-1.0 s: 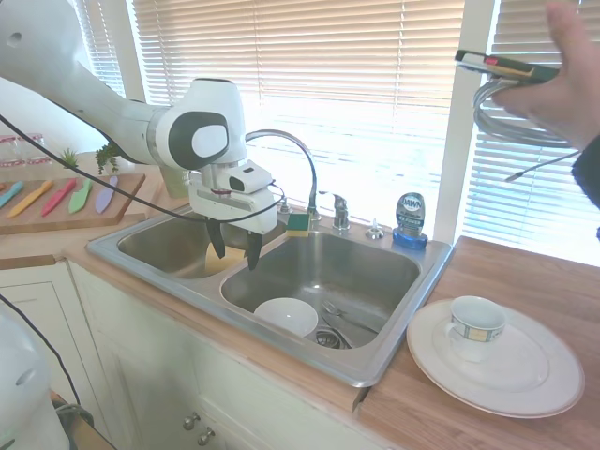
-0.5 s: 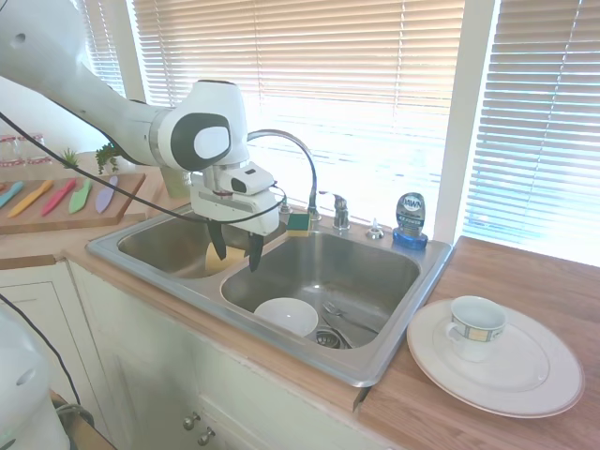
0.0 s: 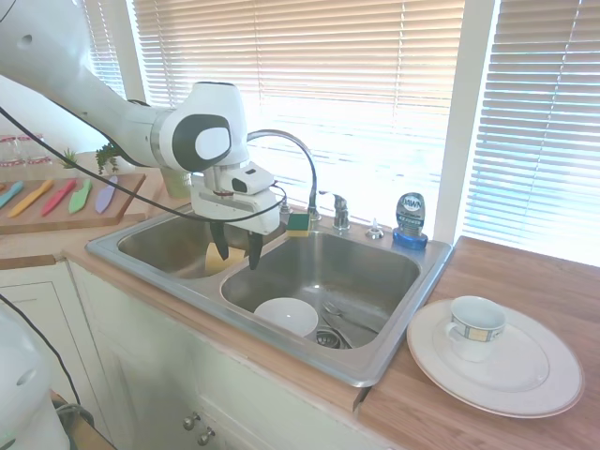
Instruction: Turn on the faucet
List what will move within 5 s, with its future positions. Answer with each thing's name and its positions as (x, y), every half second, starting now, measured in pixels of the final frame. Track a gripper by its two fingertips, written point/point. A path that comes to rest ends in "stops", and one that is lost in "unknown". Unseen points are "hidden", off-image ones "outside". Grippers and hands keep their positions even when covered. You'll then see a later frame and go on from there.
gripper: (257, 269)/(227, 258) (250, 263)/(233, 257) (246, 261)/(238, 258) (263, 256)/(263, 256) (303, 238)/(303, 238) (317, 222)/(317, 222) (330, 213)/(330, 213) (333, 193)/(333, 193) (331, 189)/(331, 189) (321, 225)/(321, 225) (307, 227)/(307, 227)

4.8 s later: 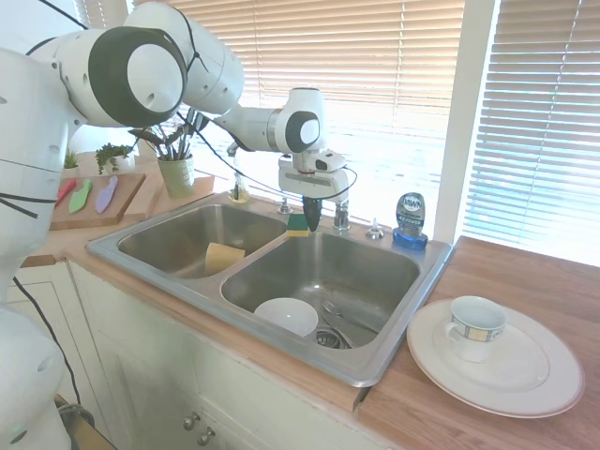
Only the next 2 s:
gripper: (315, 226)/(315, 226) (288, 226)/(288, 226) (251, 235)/(251, 235) (247, 238)/(247, 238) (247, 239)/(247, 239)

